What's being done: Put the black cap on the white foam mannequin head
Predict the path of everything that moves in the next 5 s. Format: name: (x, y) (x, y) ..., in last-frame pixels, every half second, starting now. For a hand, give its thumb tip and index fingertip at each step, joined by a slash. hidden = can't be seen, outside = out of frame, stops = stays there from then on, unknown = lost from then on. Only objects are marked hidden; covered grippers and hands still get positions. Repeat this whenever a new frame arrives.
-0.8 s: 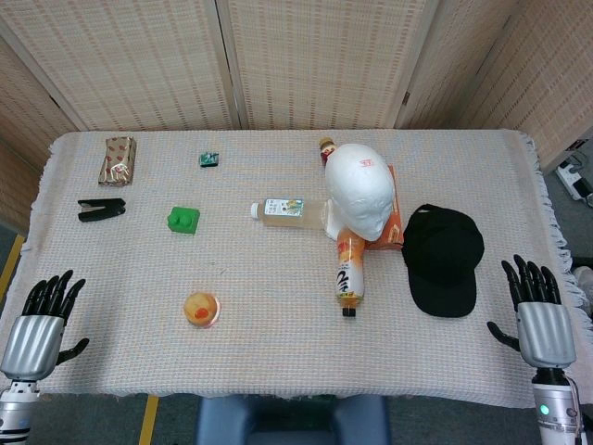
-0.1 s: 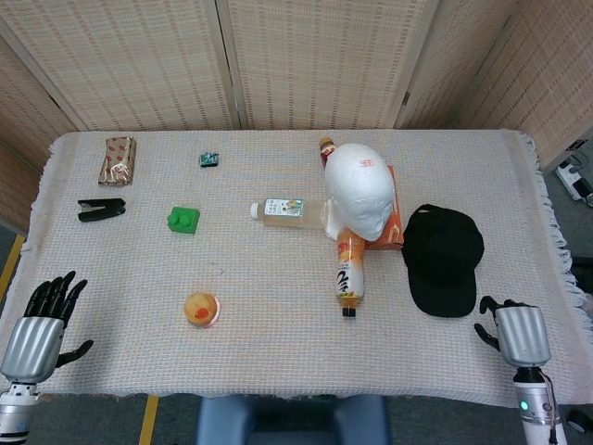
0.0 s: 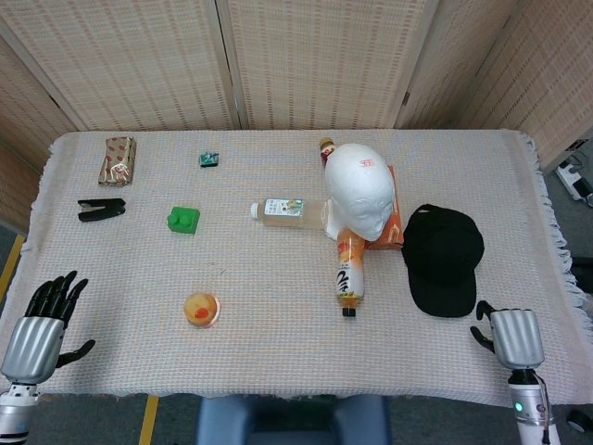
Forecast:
black baseball cap: (443, 260) (443, 260) (443, 260) (443, 260) (443, 258) (451, 246) (486, 227) (504, 196) (448, 148) (380, 171) (368, 190)
left robot hand: (94, 341)/(87, 280) (94, 341)/(85, 280) (96, 339)/(84, 278) (97, 341)/(84, 279) (91, 337)/(75, 275) (86, 334)/(66, 272) (86, 333)/(66, 272) (84, 331)/(65, 271) (77, 325)/(55, 265) stops
right robot hand: (472, 328)/(479, 317) (462, 330)/(474, 309) (454, 323)/(467, 302) (446, 316)/(454, 301) (444, 311)/(451, 296) (463, 296)/(471, 281) (494, 271)/(502, 255) (503, 235)/(512, 220) (443, 191)/(455, 176) (380, 217)/(389, 199) (379, 245)/(383, 229)

